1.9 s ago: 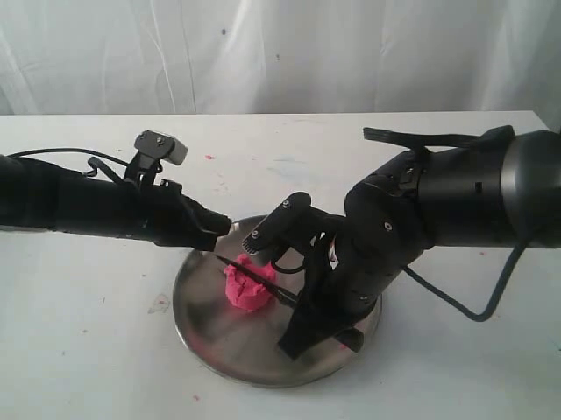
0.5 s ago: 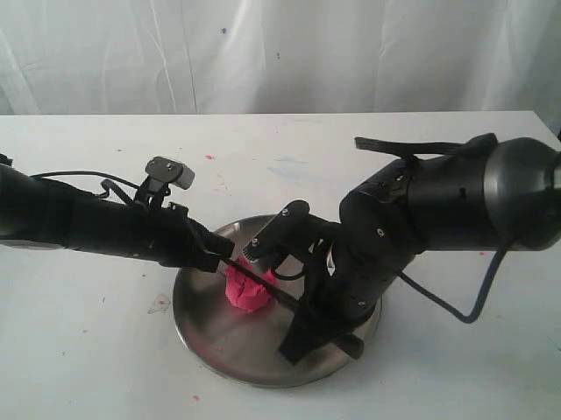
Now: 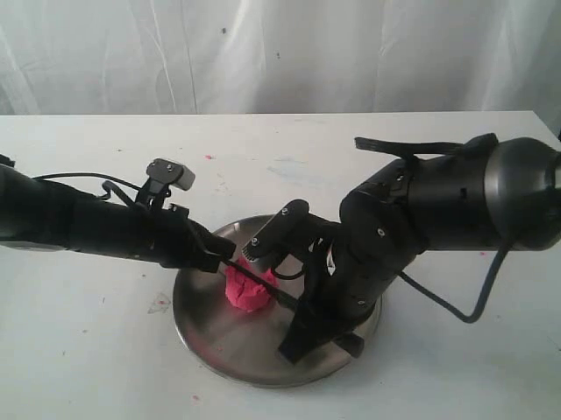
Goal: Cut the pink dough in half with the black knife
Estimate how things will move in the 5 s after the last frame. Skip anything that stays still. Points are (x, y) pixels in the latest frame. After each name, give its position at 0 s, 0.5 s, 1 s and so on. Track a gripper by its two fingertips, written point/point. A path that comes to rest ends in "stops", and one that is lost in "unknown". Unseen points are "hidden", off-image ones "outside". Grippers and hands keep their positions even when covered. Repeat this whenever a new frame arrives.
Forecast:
black knife: (293, 304) (293, 304) (293, 304) (292, 310) (292, 307) (292, 309) (293, 313) (301, 320) (321, 331) (331, 336) (332, 325)
robot's left gripper: (233, 254)/(235, 254) (234, 259)/(236, 259) (234, 260)/(236, 261) (234, 261)/(236, 261) (234, 261)/(236, 261) (234, 261)/(236, 261) (227, 252)/(229, 252) (214, 184)/(217, 185) (213, 167)/(215, 168) (201, 169)/(203, 169) (201, 169)/(203, 169)
robot's right gripper: (312, 331)/(323, 319) (312, 330)/(323, 318) (312, 331)/(322, 319) (313, 341)/(323, 329) (313, 334)/(322, 322) (314, 335)/(323, 323) (316, 342)/(326, 330) (323, 349)/(333, 337) (347, 362)/(357, 348) (358, 367)/(367, 353) (363, 348)/(372, 334)

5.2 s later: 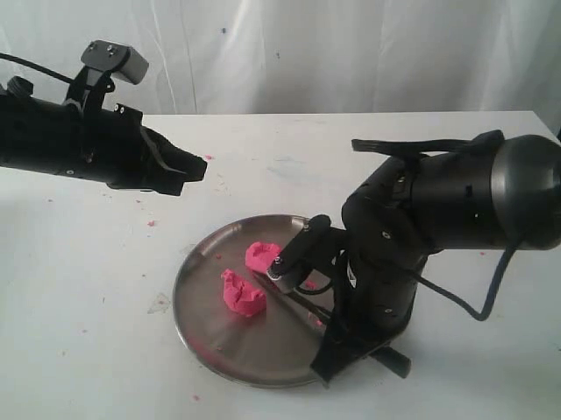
black knife: (332, 321) (319, 339) (323, 319) (341, 220) (357, 228) (351, 264) (334, 287) (320, 292) stops
robot's left gripper: (201, 169)/(204, 170) (203, 171)/(205, 171) (203, 170)/(205, 171) (203, 170)/(205, 171) (205, 170)/(207, 171) (210, 183)/(212, 183) stops
robot's right gripper: (358, 350)/(368, 337) (343, 371)/(354, 358) (342, 367)/(352, 354) (336, 237)/(352, 232) (346, 264)/(357, 274) (331, 293)/(342, 303) (316, 312)/(327, 322) (313, 311)/(332, 326) (322, 220)/(329, 225) (524, 57)/(524, 57) outside

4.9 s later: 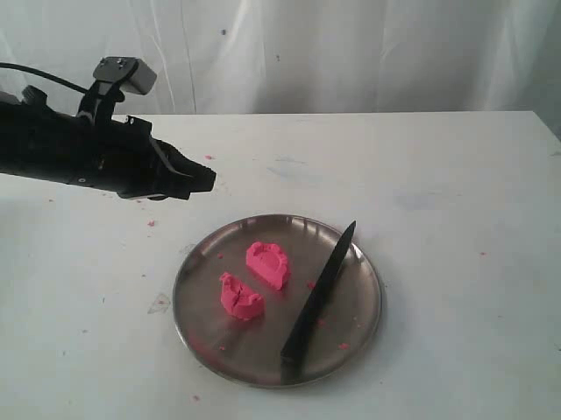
robot's left gripper: (211, 180)/(213, 181) (206, 176)/(208, 177) (206, 176)/(208, 177) (204, 177)/(207, 178) (172, 80)/(175, 81) outside outside outside outside stops

